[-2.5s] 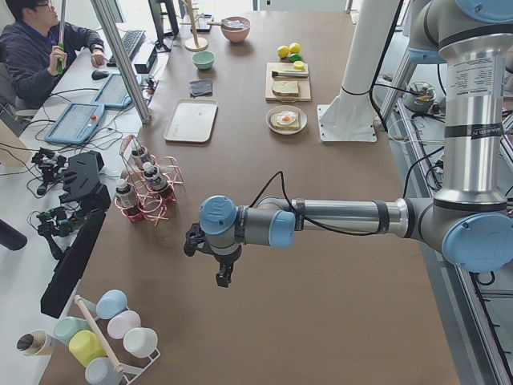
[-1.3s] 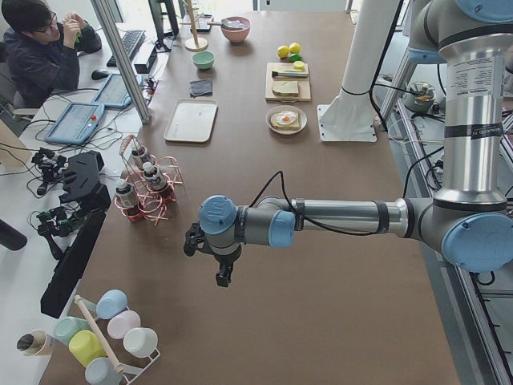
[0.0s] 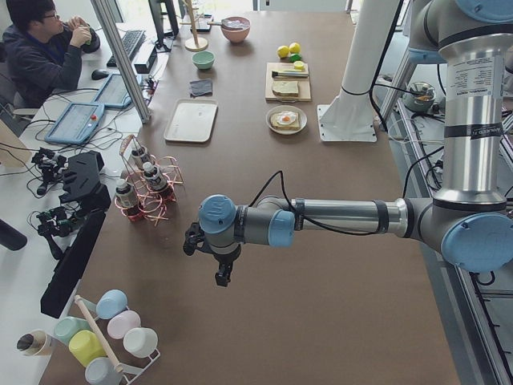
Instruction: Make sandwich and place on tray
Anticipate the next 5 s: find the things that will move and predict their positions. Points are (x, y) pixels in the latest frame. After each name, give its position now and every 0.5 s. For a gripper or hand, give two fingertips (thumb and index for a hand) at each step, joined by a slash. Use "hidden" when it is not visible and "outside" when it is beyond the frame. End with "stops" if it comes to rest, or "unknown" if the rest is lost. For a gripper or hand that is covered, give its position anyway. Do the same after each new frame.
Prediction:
hand on the left: (85, 29)/(91, 34) (89, 30)/(97, 37) (87, 28)/(95, 35) (80, 24)/(87, 28) (73, 21)/(80, 22) (76, 23)/(84, 26) (79, 25)/(88, 31) (81, 27)/(91, 34) stops
hand on the right: (78, 24)/(86, 25) (79, 25)/(87, 26) (76, 24)/(84, 24) (69, 22)/(76, 18) (64, 20)/(71, 14) (71, 23)/(79, 21) (79, 26)/(86, 28) (83, 28)/(91, 32) stops
robot's left gripper: (228, 280)/(236, 252) (212, 269)/(224, 243) (191, 242)/(208, 220) (191, 211)/(204, 190) (213, 179)/(218, 159) (234, 149)/(236, 130) (248, 137)/(250, 118) (250, 134)/(251, 116) stops
robot's right gripper: (267, 5)/outside (260, 5)/outside (251, 3)/outside (246, 13)/(243, 8) (244, 31)/(243, 26) (254, 48)/(255, 43) (273, 61)/(274, 56) (287, 75)/(288, 70) (291, 83)/(291, 79) (291, 85)/(292, 82) (292, 84)/(292, 84)

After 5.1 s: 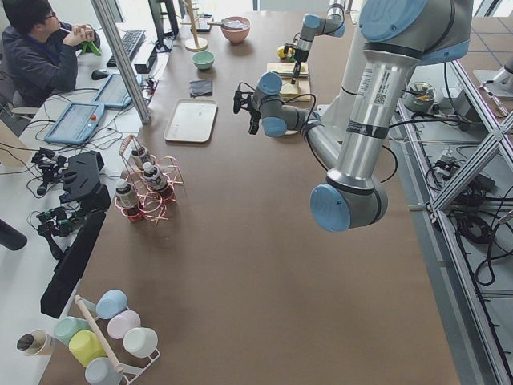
plain bread slice: (285, 88) (282, 81) (283, 84) (287, 97) (289, 105) hidden hidden hidden hidden hidden (285, 116)
robot's left gripper: (250, 132)/(252, 114) (250, 132)/(252, 114) (250, 133)/(252, 115) (250, 133)/(252, 115) (250, 133)/(252, 115) (251, 133)/(253, 115) (251, 133)/(253, 115) (251, 133)/(253, 115) (253, 134)/(255, 115) (262, 135)/(263, 117) (279, 138)/(279, 121)
robot's right gripper: (292, 84)/(292, 83) (289, 76)/(289, 76) (287, 75)/(287, 74) (293, 92)/(293, 92) (297, 107)/(297, 106) (294, 108)/(294, 108) (291, 108)/(291, 108) (291, 108)/(291, 107) (277, 95)/(278, 90) (255, 71)/(256, 63) (244, 45)/(243, 36)

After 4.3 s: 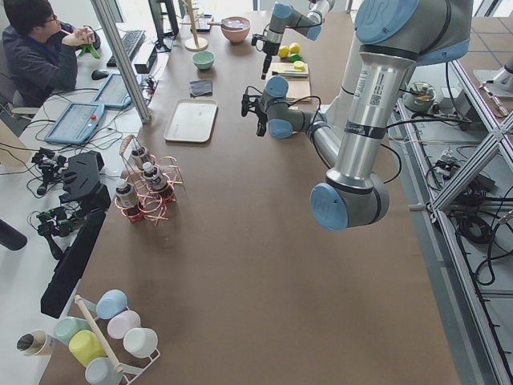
plain bread slice: hidden (285, 116) (285, 116) (285, 116) (285, 116) (269, 113) (249, 108) (229, 104) (201, 101) (191, 102) (190, 106)
white plate with egg toast: (286, 120) (286, 120) (286, 120) (286, 120) (286, 120) (270, 116) (250, 112) (231, 107) (203, 104) (192, 106) (191, 110)
robot's left gripper: (258, 134)/(259, 116) (272, 137)/(272, 119) (289, 140)/(288, 124) (291, 139)/(291, 130) (289, 137)/(289, 129) (285, 134)/(285, 134) (266, 130)/(266, 130) (233, 122)/(233, 122) (202, 114)/(202, 113) (185, 117)/(185, 116) (186, 116)/(187, 113)
robot's right gripper: (262, 80)/(264, 73) (246, 54)/(246, 45) (244, 32)/(243, 23) (245, 27)/(244, 18) (246, 27)/(244, 18) (246, 27)/(244, 18) (247, 28)/(246, 19) (250, 29)/(249, 20) stops

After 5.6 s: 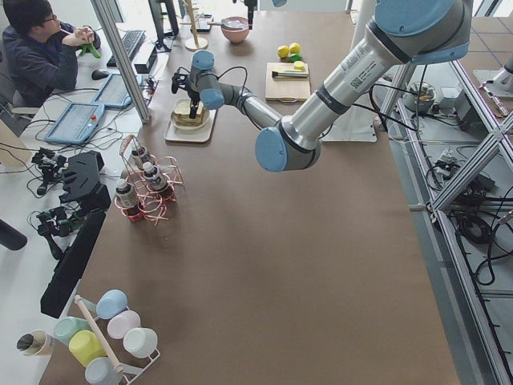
hand on the left: (83, 30)/(93, 38) (86, 31)/(96, 39) (89, 31)/(98, 40) (91, 34)/(100, 43) (92, 38)/(99, 46) (87, 34)/(94, 41) (82, 30)/(89, 36) (77, 26)/(84, 32) (75, 26)/(81, 32) stops
hand on the right: (87, 31)/(94, 34) (83, 30)/(90, 31) (79, 29)/(87, 28) (78, 29)/(86, 28) (77, 29)/(85, 28) (75, 27)/(83, 27) (73, 25)/(81, 25) (71, 24)/(80, 25) (75, 26)/(84, 30) (79, 29)/(87, 35) (81, 30)/(89, 36)
robot's left gripper: (193, 119)/(196, 103) (213, 130)/(218, 112) (210, 174)/(221, 154) (210, 242)/(226, 219) (216, 307)/(234, 279) (222, 317)/(233, 284) (227, 299)/(235, 269) (241, 293)/(249, 264) (244, 292)/(252, 263) stops
robot's right gripper: (250, 29)/(251, 21) (252, 29)/(252, 21) (258, 16)/(257, 8) (262, 11)/(261, 4) stops

